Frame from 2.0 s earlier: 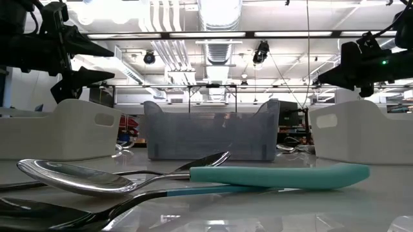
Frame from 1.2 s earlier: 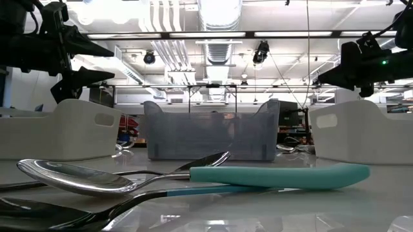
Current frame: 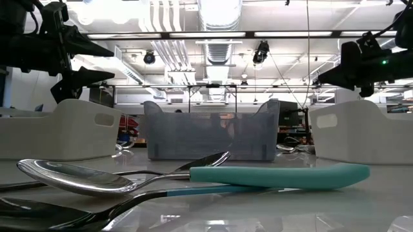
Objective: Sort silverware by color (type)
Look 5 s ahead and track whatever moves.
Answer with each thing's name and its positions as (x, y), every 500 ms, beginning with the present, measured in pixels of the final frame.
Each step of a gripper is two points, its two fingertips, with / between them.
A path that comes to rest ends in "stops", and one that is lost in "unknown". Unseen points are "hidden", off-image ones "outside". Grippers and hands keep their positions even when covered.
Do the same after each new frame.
robot's right gripper: (319, 87)/(320, 88) (318, 84)/(320, 86) (318, 83)/(319, 85) (318, 83)/(319, 85) (318, 80)/(319, 82) (313, 58)/(314, 61) (303, 75)/(305, 76) (302, 102)/(304, 102) (315, 131)/(318, 130) (319, 144)/(317, 141) (320, 143)/(314, 141)

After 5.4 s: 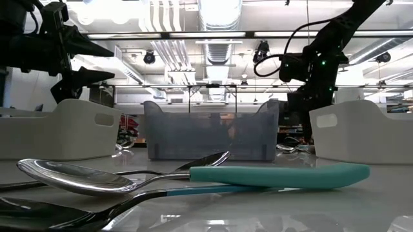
teal-handled spoon: (303, 149) (303, 149) (303, 149) (307, 144) (310, 137) (313, 122) (323, 108) (334, 95) (356, 87) (381, 89) hidden
teal-handled spoon: (299, 149) (299, 149) (299, 149) (300, 146) (300, 142) (297, 134) (297, 139) (297, 145) (297, 148) stops
robot's right gripper: (314, 144)/(307, 142) (316, 144)/(309, 142) (329, 166)/(320, 165) (325, 161)/(324, 160) (319, 140)/(319, 140) (312, 124)/(311, 124) (328, 105)/(327, 106) (331, 92)/(331, 93) (335, 72)/(334, 72) (398, 104)/(397, 104) (387, 104)/(380, 105)

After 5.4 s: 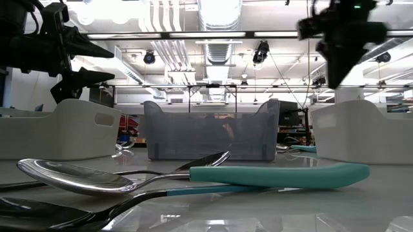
teal-handled spoon: (297, 148) (297, 148) (297, 148) (297, 148) (296, 148) (294, 134) (303, 99) (345, 84) hidden hidden hidden
robot's right gripper: (333, 87)/(329, 87) (300, 104)/(303, 103) (298, 128)/(304, 127) (287, 144)/(292, 142) (294, 157)/(297, 156) (285, 133)/(285, 133) (297, 100)/(298, 101) (332, 78)/(332, 79) (380, 85)/(379, 86) (375, 81)/(368, 88) (279, 87)/(281, 89)

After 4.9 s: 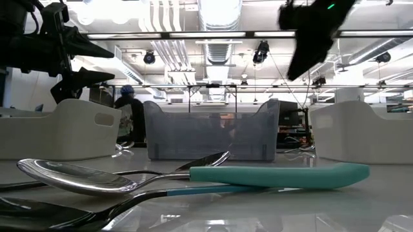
robot's right gripper: (287, 77)/(288, 80) (242, 112)/(243, 113) (223, 143)/(224, 143) (217, 146)/(218, 146) (218, 137)/(218, 138) (217, 136)/(218, 137) (220, 148)/(220, 149) (220, 153)/(220, 154) (220, 146)/(220, 146) (208, 103)/(208, 103) (199, 76)/(199, 76)

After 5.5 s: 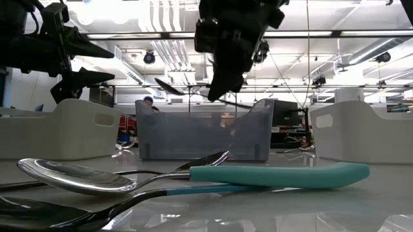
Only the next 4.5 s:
all-metal spoon: (203, 95) hidden (201, 153) stops
teal-handled spoon: (197, 177) (197, 177) (197, 177) (197, 177) (197, 177) (197, 177) (197, 177) (216, 187) (244, 202) (244, 202)
robot's right gripper: (210, 95)/(210, 95) (213, 100)/(213, 101) (229, 92)/(228, 100) (240, 66)/(237, 76) (238, 46)/(234, 60) (257, 40)/(246, 62) (220, 68)/(215, 81) (216, 169)/(213, 173) (194, 70)/(194, 90) (223, 36)/(218, 70)

